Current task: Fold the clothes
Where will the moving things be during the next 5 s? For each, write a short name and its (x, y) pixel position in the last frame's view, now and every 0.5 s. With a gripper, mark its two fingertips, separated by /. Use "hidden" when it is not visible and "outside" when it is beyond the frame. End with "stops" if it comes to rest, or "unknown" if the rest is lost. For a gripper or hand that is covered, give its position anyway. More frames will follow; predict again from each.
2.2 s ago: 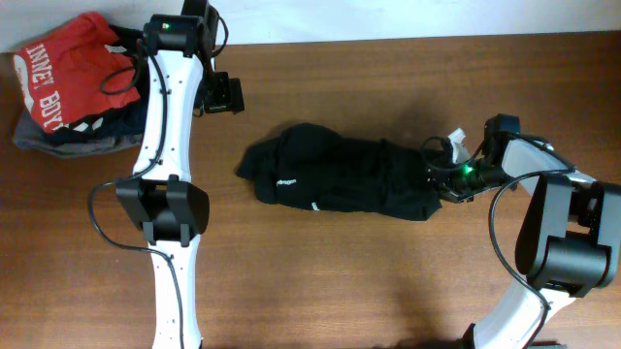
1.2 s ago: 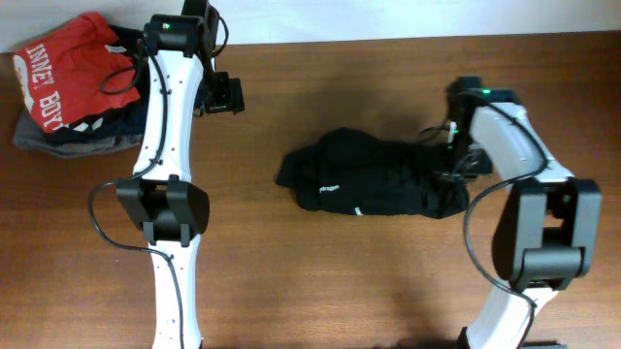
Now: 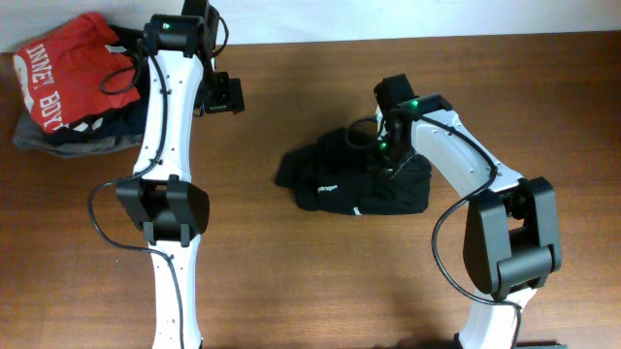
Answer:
robot's left gripper: (188, 118)/(234, 112) (188, 118)/(234, 112) (188, 118)/(234, 112) (188, 118)/(234, 112) (188, 118)/(234, 112) (194, 118)/(240, 112) (229, 124)/(270, 121) (261, 163)/(292, 157) (282, 163)/(310, 158) (276, 160)/(305, 154) (273, 159)/(302, 154)
robot's right gripper: (367, 169)/(387, 170) (395, 135)/(399, 136) (392, 140)/(393, 140) (385, 154)/(386, 155) (390, 149)/(392, 150) (384, 197)/(389, 201) (392, 170)/(410, 180) (395, 171)/(415, 178) stops

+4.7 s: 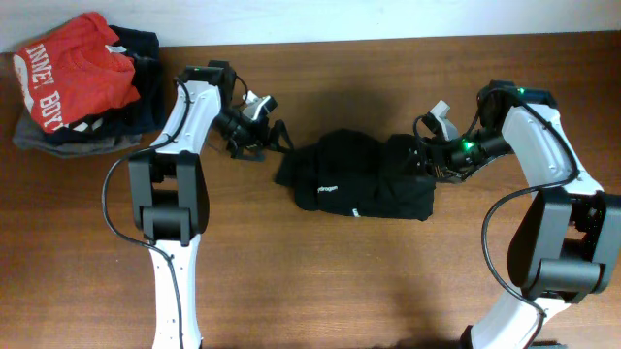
black garment with white logo: (359, 176) (359, 176) (360, 176) (367, 177) (377, 179) (374, 178) (351, 173) (329, 168) (326, 167) (327, 167) (331, 167)
robot's left gripper: (267, 158)/(296, 151) (283, 163)/(312, 159) (289, 166)/(315, 159) (306, 166)/(332, 160) (321, 167)/(337, 166) (331, 169)/(331, 169) (283, 161)/(287, 160) (260, 159)/(289, 148) (269, 159)/(298, 152) (269, 159)/(295, 153) (271, 161)/(293, 156)

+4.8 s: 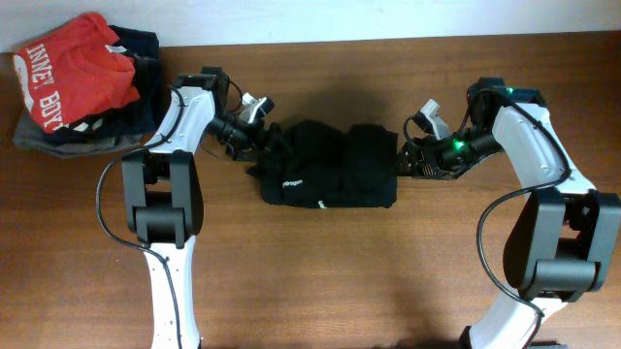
black garment with white logo: (327, 167) (337, 168) (346, 168) (349, 169) (313, 163) (315, 162) (334, 162) (360, 167) (373, 171) stops
robot's left gripper: (269, 159)/(293, 153) (273, 164)/(294, 158) (298, 162)/(321, 160) (307, 165)/(308, 165) (261, 153)/(263, 153) (289, 147)/(292, 147) (324, 142)/(326, 142) (364, 147)/(366, 148) (375, 153)/(381, 156) (382, 154)/(391, 158) (396, 154)/(407, 159)
robot's right gripper: (389, 172)/(412, 175) (389, 172)/(412, 175) (389, 172)/(412, 175) (389, 172)/(412, 175) (388, 168)/(413, 171) (375, 173)/(407, 176) (372, 175)/(407, 180) (378, 177)/(413, 183) (380, 177)/(416, 182) (426, 158)/(468, 168) (453, 152)/(497, 166)

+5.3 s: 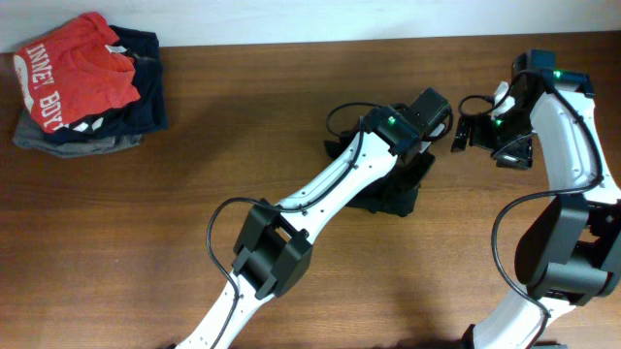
black garment with white logo: (376, 171) (376, 170) (376, 170) (376, 170) (377, 170) (378, 170) (384, 169) (394, 165) (401, 152) stops
robot's left gripper: (401, 162)/(419, 173) (324, 83)/(375, 103) (207, 77)/(262, 80) (208, 78)/(262, 81) (208, 79)/(262, 81) (207, 81)/(261, 83) (207, 81)/(261, 83) (207, 81)/(261, 83) (207, 81)/(261, 83) (211, 88)/(264, 91) (212, 88)/(264, 91)
robot's right gripper: (453, 149)/(497, 164) (442, 146)/(483, 163) (360, 137)/(399, 154) (348, 144)/(386, 164) (361, 149)/(398, 169) (369, 165)/(398, 178) (404, 159)/(421, 164) (419, 139)/(419, 139) (430, 118)/(443, 118) (416, 116)/(459, 119) (371, 133)/(409, 140)

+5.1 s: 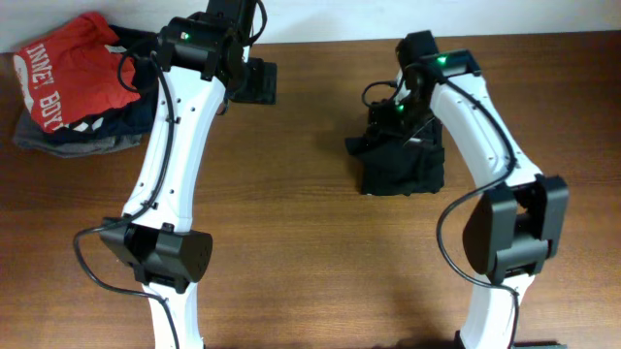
black garment with white logo: (401, 152) (401, 152) (410, 155) (420, 157) stops
robot's right gripper: (371, 138)/(408, 146) (396, 148)/(408, 151) (441, 148)/(441, 148) (467, 142)/(468, 142) (477, 119)/(477, 119) (422, 135)/(422, 135) (390, 163)/(391, 163) (430, 122)/(436, 122) (437, 103)/(457, 106) (411, 120)/(439, 128) (405, 120)/(428, 133)

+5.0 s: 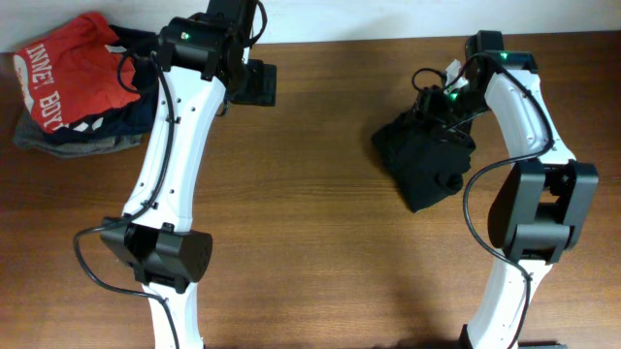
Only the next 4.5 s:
black garment with white logo: (423, 157) (423, 157) (423, 157) (423, 157) (423, 157) (422, 158) (424, 147) stops
robot's right gripper: (405, 120)/(428, 133) (406, 103)/(422, 116) (431, 103)/(462, 120) (433, 115)/(463, 130) (414, 125)/(435, 136) (415, 116)/(420, 119) (421, 90)/(434, 96) (454, 93)/(481, 102) (414, 101)/(439, 100) (384, 132)/(404, 126)

